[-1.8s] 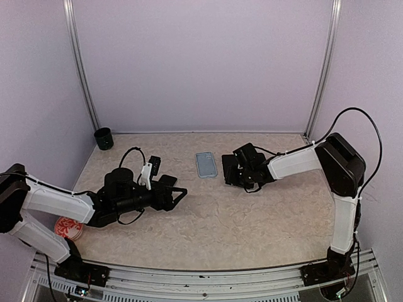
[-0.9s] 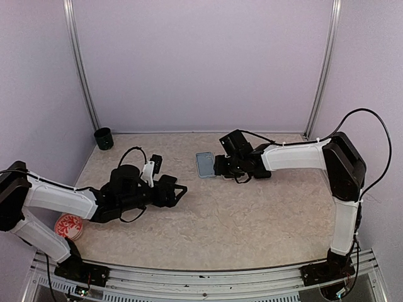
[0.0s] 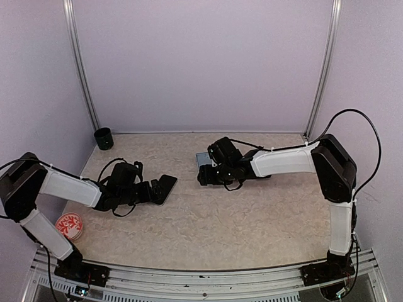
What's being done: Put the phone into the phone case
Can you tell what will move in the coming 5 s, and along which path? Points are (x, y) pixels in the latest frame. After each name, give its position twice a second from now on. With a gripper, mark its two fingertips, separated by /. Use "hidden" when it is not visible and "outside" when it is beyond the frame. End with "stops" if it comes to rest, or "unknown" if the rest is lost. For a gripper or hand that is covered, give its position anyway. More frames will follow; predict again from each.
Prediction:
light blue phone case: (206, 165) (206, 165) (206, 165) hidden (210, 186) (211, 196) (213, 200) stops
robot's left gripper: (144, 194)/(164, 189) (143, 197)/(162, 192) (141, 192)/(159, 186) (140, 194)/(159, 188) (140, 195)/(159, 188) (142, 197)/(160, 190) (144, 195)/(163, 188) (150, 195)/(167, 188) (161, 198)/(177, 193) (150, 187)/(168, 182) (155, 197)/(172, 191)
robot's right gripper: (199, 178)/(215, 178) (194, 167)/(206, 167) (200, 175)/(205, 174) (202, 178)/(202, 178) (206, 193)/(206, 193) (212, 210)/(212, 210) (217, 217)/(220, 212) (198, 195)/(208, 187) (193, 185)/(206, 180) stops

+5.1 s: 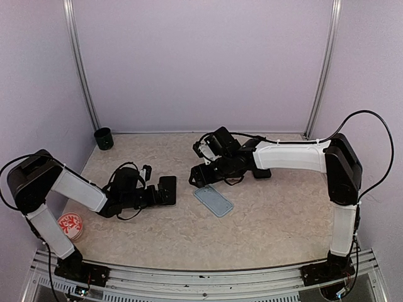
black phone: (167, 191) (173, 191) (173, 191) (173, 191) (173, 192) (173, 193) (174, 194) (177, 198) (174, 203) stops
robot's left gripper: (157, 198)/(174, 193) (158, 201)/(174, 196) (135, 188)/(151, 179) (128, 193)/(146, 183) (128, 195)/(146, 185) (126, 197)/(144, 186) (123, 198)/(139, 185) (127, 202)/(143, 190) (136, 204)/(151, 193) stops
robot's right gripper: (191, 181)/(207, 177) (188, 183)/(206, 177) (169, 193)/(190, 183) (169, 203)/(189, 192) (168, 204)/(188, 191) (170, 203)/(184, 193) (173, 204)/(186, 194) (178, 209)/(190, 197) (173, 204)/(185, 191) (163, 204)/(180, 186) (169, 215)/(186, 198)

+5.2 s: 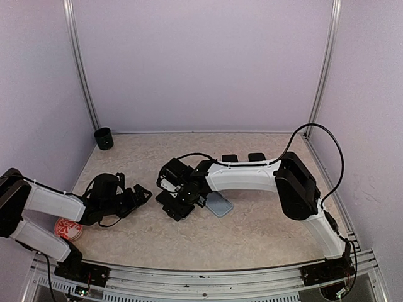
black phone: (174, 204) (173, 206) (187, 214) (199, 221) (196, 218) (194, 215) (192, 215) (191, 215) (193, 215) (192, 213) (190, 204)
robot's left gripper: (135, 204)/(151, 193) (135, 205)/(150, 194) (135, 204)/(150, 193) (139, 204)/(153, 194) (145, 206)/(160, 197) (160, 208)/(171, 201) (173, 208)/(181, 202) (179, 209)/(182, 205) (181, 207)/(182, 207) (180, 209)/(180, 208) (176, 195)/(176, 195)
robot's right gripper: (170, 216)/(186, 199) (171, 216)/(184, 203) (191, 225)/(202, 211) (199, 232)/(209, 218) (197, 229)/(207, 214) (195, 226)/(205, 210) (192, 226)/(202, 209) (192, 226)/(202, 210) (193, 226)/(203, 209) (193, 219)/(209, 196) (211, 198)/(227, 188)

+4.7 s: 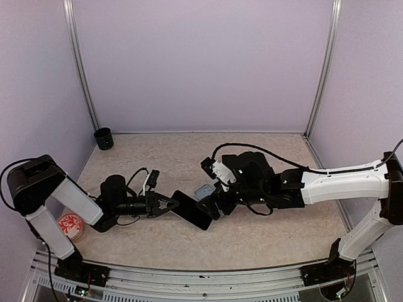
black phone: (191, 210) (190, 198) (190, 191) (190, 184) (191, 182) (193, 183) (193, 182) (202, 182) (212, 185) (223, 189) (217, 190)
robot's left gripper: (178, 204)/(178, 203) (175, 192)/(175, 192) (174, 186)/(174, 185) (174, 178)/(174, 178) (176, 178)/(175, 178) (177, 179)/(177, 179) (176, 178)/(176, 178) (172, 178)/(169, 174) (170, 181)/(170, 174) (160, 164)/(166, 154) (147, 156)/(159, 139)
robot's right gripper: (197, 204)/(216, 186) (210, 196)/(221, 189) (206, 193)/(212, 188) (203, 194)/(206, 193) (202, 191)/(203, 191) (201, 190)/(201, 191) (201, 189)/(201, 189) (208, 188)/(208, 188) (221, 197)/(222, 197) (223, 193)/(224, 193) (221, 196)/(222, 197)

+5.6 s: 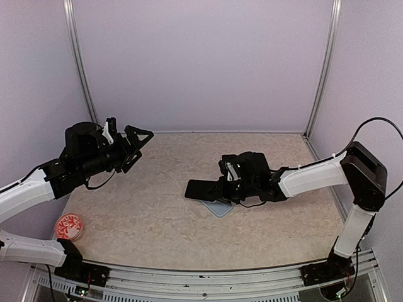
black phone: (207, 191) (209, 192) (213, 192) (214, 194) (204, 202) (202, 202) (207, 204) (205, 211) (199, 213) stops
light blue phone case: (213, 201) (211, 203) (209, 204) (206, 206) (196, 212) (190, 215) stops
robot's left gripper: (141, 153)/(152, 134) (143, 158)/(155, 139) (149, 173)/(162, 157) (149, 179)/(163, 165) (151, 181)/(165, 168) (150, 188)/(165, 176) (157, 197)/(169, 190) (166, 200)/(176, 194) (169, 201)/(179, 195) (170, 205)/(180, 199) (168, 204)/(177, 197)
robot's right gripper: (206, 195)/(207, 195) (203, 198)/(204, 199) (219, 195)/(220, 196) (212, 198)/(213, 198) (205, 206)/(205, 206) (201, 212)/(202, 212) (214, 207)/(215, 207) (207, 214)/(208, 215) (202, 216)/(203, 217) (199, 217)/(199, 218) (198, 217)/(199, 218)

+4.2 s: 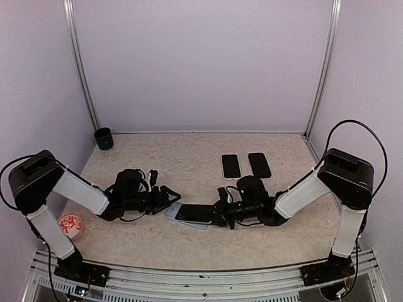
black phone: (197, 213) (196, 213) (196, 213) (195, 213) (193, 212) (189, 210) (187, 209) (188, 209) (189, 212) (190, 214) (191, 215)
robot's left gripper: (171, 203)/(180, 197) (170, 205)/(180, 199) (164, 203)/(174, 196) (167, 206)/(177, 200) (170, 205)/(180, 199) (169, 208)/(180, 201) (167, 208)/(179, 201) (169, 204)/(180, 197) (170, 202)/(181, 196) (173, 202)/(184, 195) (177, 195)/(187, 189)
robot's right gripper: (200, 217)/(201, 218) (198, 217)/(199, 218) (198, 217)/(199, 218) (198, 217)/(199, 218) (196, 215)/(196, 216) (193, 214)/(193, 215) (192, 213)/(192, 214) (193, 213)/(193, 214) (193, 214)/(193, 215) (191, 215)/(193, 219) (192, 213)/(196, 218)

